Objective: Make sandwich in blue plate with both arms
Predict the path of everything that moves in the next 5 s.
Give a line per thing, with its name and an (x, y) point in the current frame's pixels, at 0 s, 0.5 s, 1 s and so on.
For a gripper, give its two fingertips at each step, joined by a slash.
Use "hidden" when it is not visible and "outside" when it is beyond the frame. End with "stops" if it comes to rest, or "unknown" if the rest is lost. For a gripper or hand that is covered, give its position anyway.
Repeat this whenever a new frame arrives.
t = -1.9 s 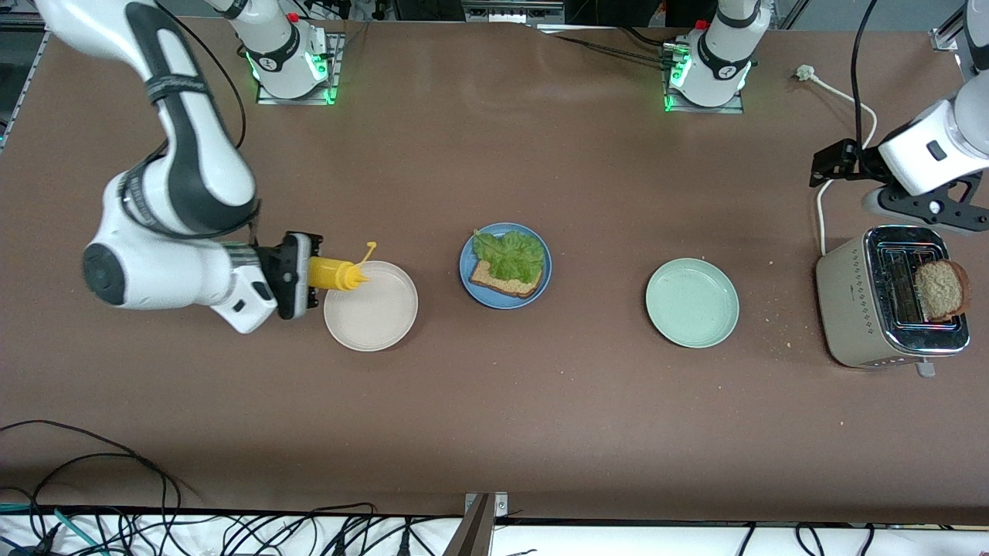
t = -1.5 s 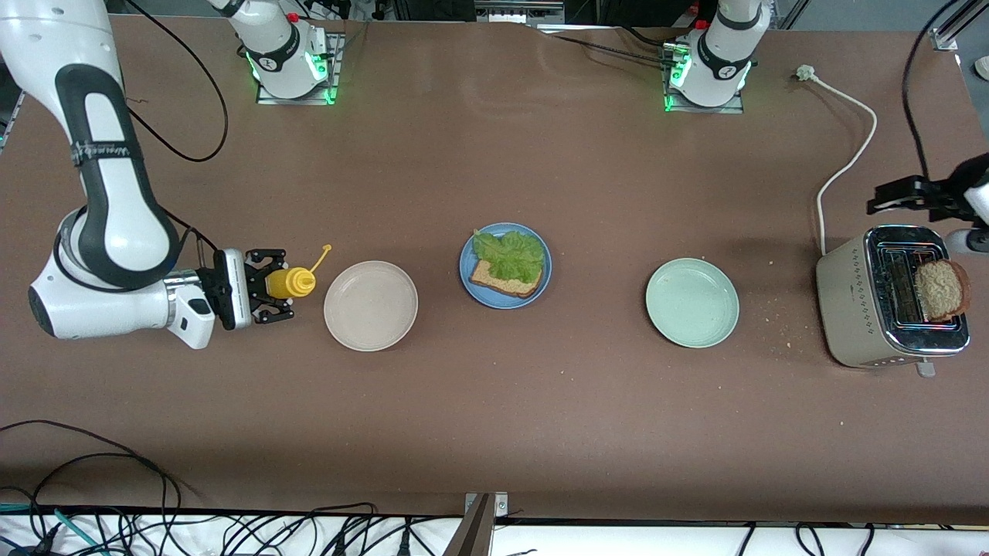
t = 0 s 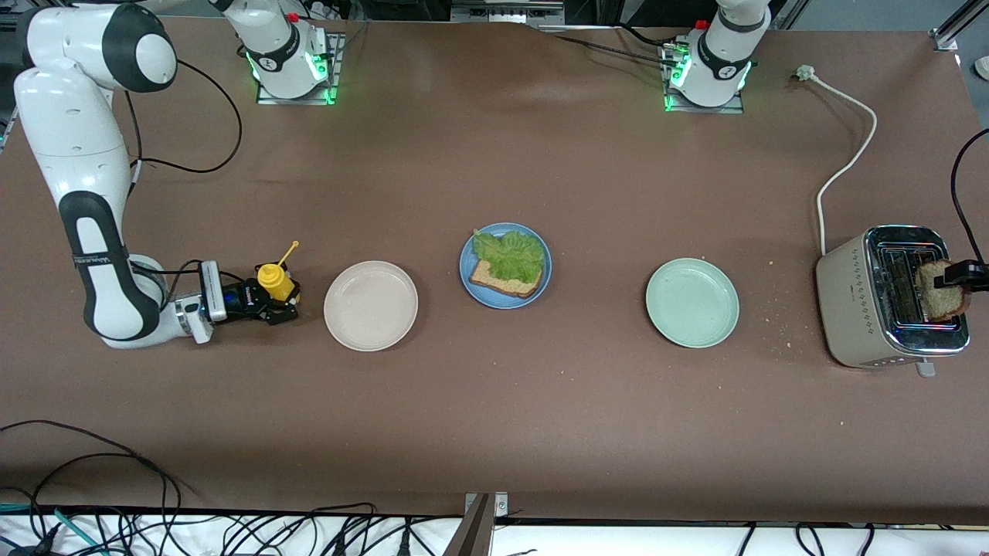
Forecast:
slice of brown bread: (941, 289) (941, 289) (948, 281) (931, 274) (844, 253) (756, 236) (653, 241) (547, 251) (500, 253) (503, 251) (509, 253)
robot's left gripper: (936, 282)/(964, 287) (950, 285)/(956, 286) (974, 272)/(978, 273) (954, 260)/(958, 262) (871, 238)/(875, 241) (783, 225)/(787, 227) (666, 213)/(669, 215) (557, 244)/(559, 246) (516, 256)/(518, 258) (522, 253)/(524, 254) (532, 258)/(547, 269)
robot's right gripper: (307, 285)/(307, 283) (313, 286)/(312, 284) (311, 298)/(309, 285) (298, 313)/(294, 275) (284, 305)/(280, 268) (259, 299)/(254, 260) (232, 298)/(227, 259) (181, 294)/(174, 248) (140, 283)/(146, 231) (103, 246)/(136, 203) (106, 211)/(159, 189)

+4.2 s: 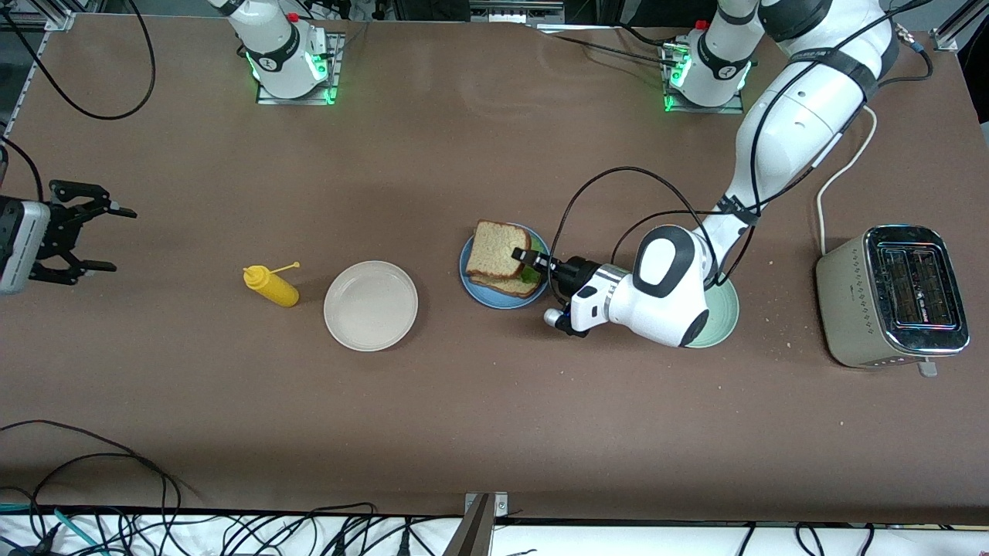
robot's left gripper: (515, 251)/(517, 253) (525, 253)/(533, 258) (544, 264)/(566, 281) (588, 269)/(619, 291) (659, 252)/(708, 274) (740, 210)/(802, 225) (762, 192)/(821, 203) (754, 189)/(814, 201) stops
robot's right gripper: (116, 266)/(135, 217) (108, 226)/(153, 194) (108, 200)/(165, 183) (116, 188)/(174, 176) (115, 188)/(173, 175) (114, 189)/(172, 174) (114, 189)/(172, 173) (106, 190)/(166, 174) (85, 188)/(149, 175) stops

